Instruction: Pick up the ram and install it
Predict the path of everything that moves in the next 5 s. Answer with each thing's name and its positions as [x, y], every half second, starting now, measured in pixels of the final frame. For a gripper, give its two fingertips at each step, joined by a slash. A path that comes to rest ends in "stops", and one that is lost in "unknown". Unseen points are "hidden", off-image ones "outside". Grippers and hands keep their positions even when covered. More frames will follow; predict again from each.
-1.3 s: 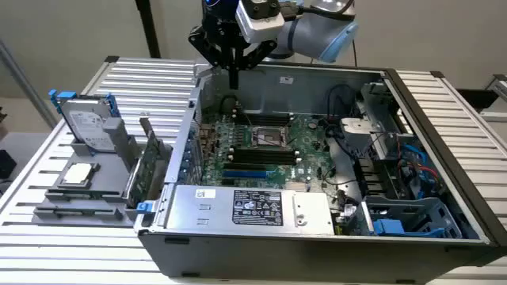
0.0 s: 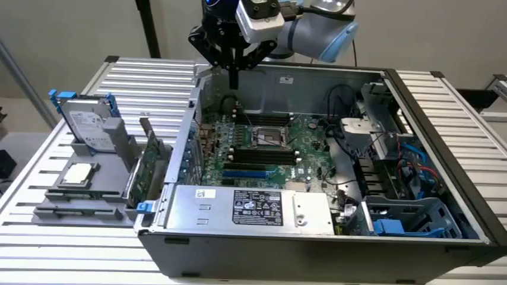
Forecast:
gripper: [234, 85]/[234, 85] [234, 87]/[234, 87] [230, 94]/[230, 94] [220, 98]/[220, 98] [205, 101]/[205, 101] [190, 103]/[190, 103] [175, 105]/[175, 105] [160, 107]/[160, 107] [146, 109]/[146, 109] [131, 112]/[131, 112] [117, 114]/[117, 114]

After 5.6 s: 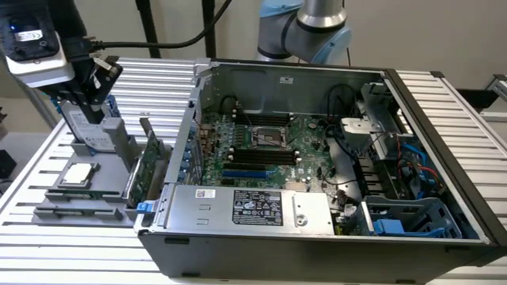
gripper: [99, 117]/[99, 117] [85, 120]/[85, 120] [71, 123]/[71, 123] [58, 126]/[58, 126] [49, 132]/[49, 132] [44, 139]/[44, 139] stops

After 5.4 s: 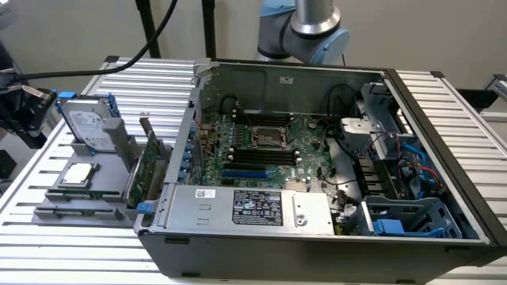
gripper: [41, 141]/[41, 141] [42, 142]/[42, 142] [42, 143]/[42, 143] [43, 144]/[43, 144] [44, 145]/[44, 145] [45, 147]/[45, 147] [46, 148]/[46, 148] [47, 150]/[47, 150] [47, 152]/[47, 152] stops

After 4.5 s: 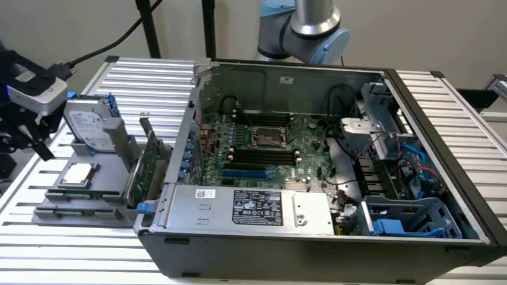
gripper: [48, 153]/[48, 153] [49, 155]/[49, 155] [50, 157]/[50, 157] [51, 158]/[51, 158] [51, 160]/[51, 160] [52, 161]/[52, 161] [53, 163]/[53, 163] [54, 165]/[54, 165] [56, 168]/[56, 168] [60, 172]/[60, 172] [71, 154]/[46, 197]

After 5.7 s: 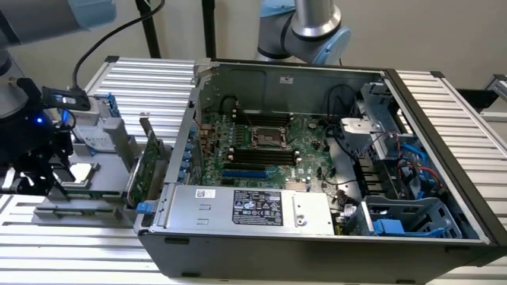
gripper: [73, 161]/[48, 204] [74, 166]/[50, 209] [77, 169]/[53, 212] [79, 173]/[56, 216] [81, 176]/[59, 219] [83, 180]/[61, 222] [85, 183]/[64, 226] [86, 186]/[66, 228] stops

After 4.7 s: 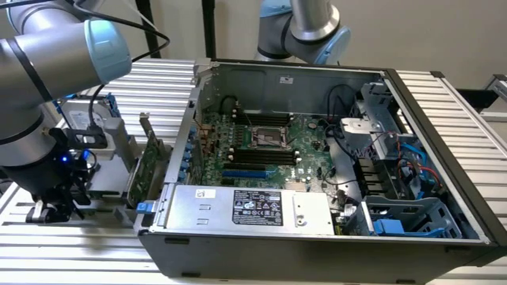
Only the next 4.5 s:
green RAM stick: [77, 212] [77, 212] [77, 212] [77, 211] [77, 211] [77, 211] [76, 210] [74, 207] [67, 201] [61, 195]
gripper: [87, 186]/[67, 228] [80, 210]/[80, 210] [80, 210]/[80, 210] [80, 210]/[80, 210] [80, 210]/[80, 210] [80, 210]/[80, 210] [80, 209]/[80, 209] [77, 206]/[77, 206] [72, 199]/[72, 199] [66, 192]/[66, 192]

